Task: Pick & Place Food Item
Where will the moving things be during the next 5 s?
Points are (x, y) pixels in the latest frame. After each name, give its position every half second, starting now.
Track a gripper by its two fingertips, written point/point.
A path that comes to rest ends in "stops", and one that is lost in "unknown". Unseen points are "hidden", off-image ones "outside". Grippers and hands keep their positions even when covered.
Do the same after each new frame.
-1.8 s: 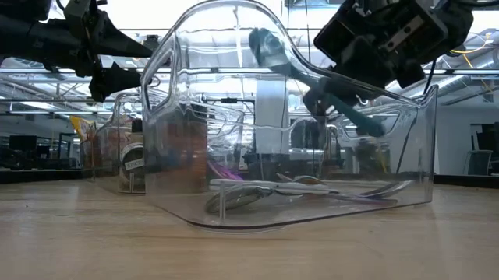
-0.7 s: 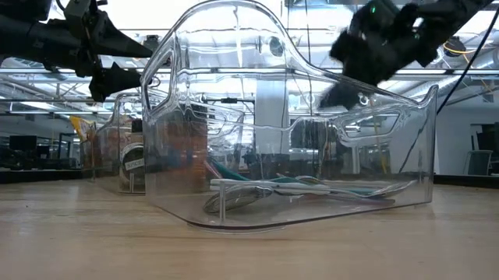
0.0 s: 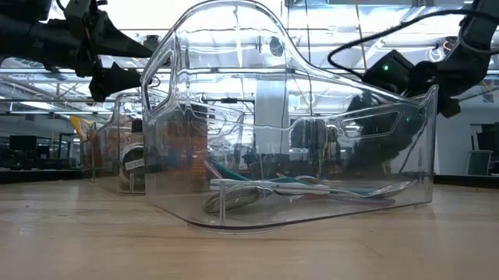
large metal spoon: (320, 182) (320, 182) (320, 182) (320, 182) (320, 181) (320, 180) (316, 111) (290, 42) (287, 53) (288, 115) (290, 177)
robot's right gripper: (339, 162)/(338, 164) (347, 178)/(345, 179) (335, 163)/(334, 163) (341, 181)/(339, 180) (346, 186)/(346, 186) (337, 176)/(337, 176) (312, 123)/(312, 124) (296, 45)/(295, 47) (318, 47)/(315, 49) (319, 62)/(312, 68) (314, 45)/(301, 58)

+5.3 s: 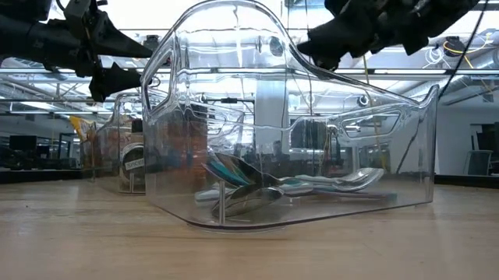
large metal spoon: (290, 177) (290, 177) (290, 177) (290, 177) (290, 177) (290, 177) (290, 177) (290, 177) (290, 177) (301, 182) (328, 192)
slim metal utensil: hidden hidden hidden hidden hidden (334, 166) (325, 123) (302, 68) (309, 66) (315, 92) (318, 160)
robot's right gripper: (312, 27)/(302, 39) (317, 106)/(318, 110) (326, 165)/(327, 167) (331, 192)/(332, 191) (346, 202)/(346, 202) (323, 172)/(323, 172) (308, 121)/(308, 121) (292, 66)/(292, 66) (309, 37)/(309, 37) (331, 52)/(317, 65) outside/(355, 4)

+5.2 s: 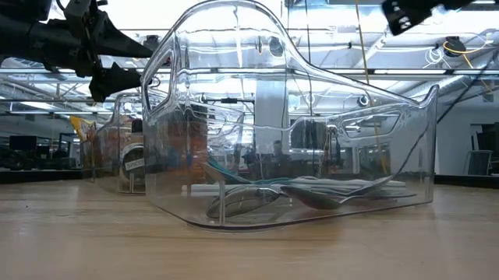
robot's left gripper: (153, 80)/(153, 54) (153, 80)/(153, 54) (154, 78)/(153, 53) (129, 34)/(113, 5) (120, 43)/(102, 20) (124, 67)/(105, 45) stops
robot's right gripper: outside (424, 10)/(402, 24) (426, 22)/(407, 37) (424, 28)/(405, 43) (424, 29)/(406, 44) (426, 35)/(405, 51) (397, 80)/(387, 89) (395, 73)/(385, 83) stops

